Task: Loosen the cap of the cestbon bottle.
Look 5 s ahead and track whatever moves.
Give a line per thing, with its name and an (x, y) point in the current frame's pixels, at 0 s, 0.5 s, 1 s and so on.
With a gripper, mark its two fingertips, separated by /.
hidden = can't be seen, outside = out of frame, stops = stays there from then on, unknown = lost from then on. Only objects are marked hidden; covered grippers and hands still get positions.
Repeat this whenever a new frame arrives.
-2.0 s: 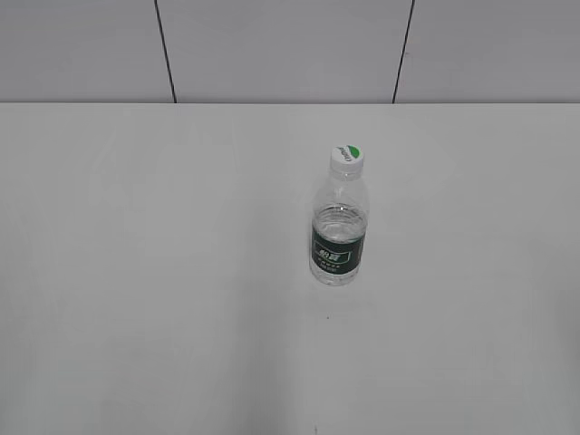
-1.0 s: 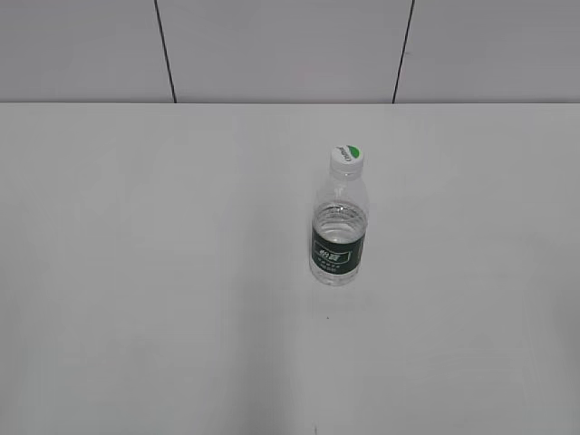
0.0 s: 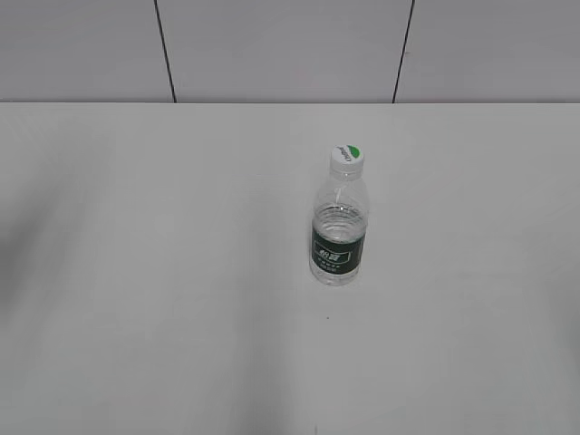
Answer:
clear water bottle with green label: (340, 220) (340, 220) (340, 220) (340, 220) (340, 220) (340, 220) (340, 220) (342, 220) (344, 220) (346, 223) (320, 207)
white and green bottle cap: (347, 158) (347, 158) (347, 158) (347, 158) (347, 158) (347, 158) (347, 158) (350, 158) (351, 158) (351, 160) (324, 144)
robot's left gripper: outside (85, 54)/(109, 55) (185, 162)/(202, 172) (232, 234)/(244, 248) (236, 222)/(263, 253) (272, 202)/(296, 233) (300, 213)/(316, 250) (349, 214)/(362, 251) (366, 220)/(378, 257) (367, 218)/(377, 245) (350, 210)/(357, 235)

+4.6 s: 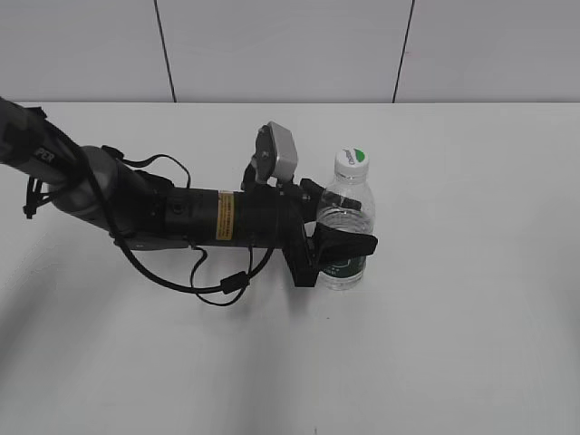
clear water bottle with green label: (346, 224) (311, 201) (308, 207) (309, 206) (309, 203) (308, 200) stops
white and green bottle cap: (352, 161) (314, 138) (313, 144) (312, 143) (311, 140) (310, 138) stops
robot's left gripper: (368, 219)/(377, 243) (336, 197)/(343, 221) (331, 204)/(338, 227) (331, 202)/(338, 223) (331, 200)/(339, 221) (330, 196)/(339, 216) stops
robot's right gripper: outside outside outside outside (529, 19)/outside (355, 86)/(411, 96) (306, 99)/(360, 108) (288, 124)/(340, 131) (282, 133)/(334, 139) (289, 133)/(328, 138) (289, 138)/(327, 143)

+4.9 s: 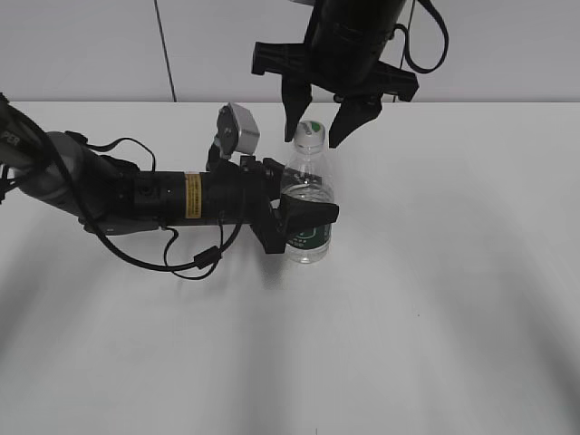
white and green bottle cap: (309, 133) (311, 133) (310, 133) (309, 132) (307, 132) (310, 128) (315, 110) hidden (489, 179) (478, 219) (473, 236)
robot's right gripper: (289, 138)/(327, 142) (295, 139)/(324, 141) (298, 144)/(321, 137) (305, 148)/(315, 130) (312, 147)/(308, 126) (316, 145)/(307, 123) (320, 127)/(312, 104) (388, 87)/(405, 75) (472, 180)/(496, 178) (463, 224)/(486, 224) (460, 239)/(483, 239)

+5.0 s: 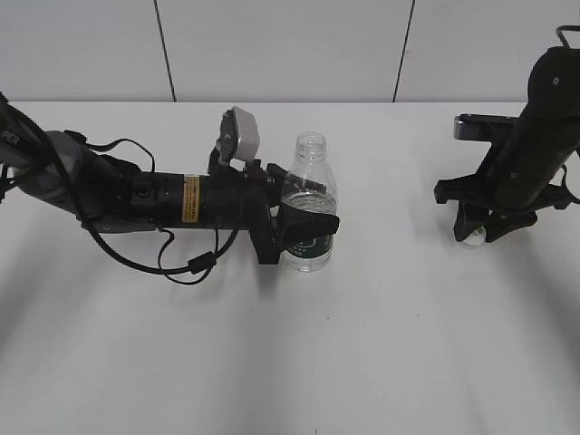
robot's left gripper: (332, 201)/(339, 223) (332, 201)/(339, 223) (333, 204)/(340, 228) (338, 184)/(345, 217) (344, 78)/(352, 119) outside (35, 92)/(68, 96) outside/(1, 128) outside outside outside
robot's right gripper: (460, 239)/(483, 239) (451, 241)/(493, 239) (452, 205)/(498, 204) (453, 193)/(500, 193) (464, 176)/(513, 175) (473, 120)/(524, 120) (475, 108)/(527, 108) (558, 111)/outside outside outside outside

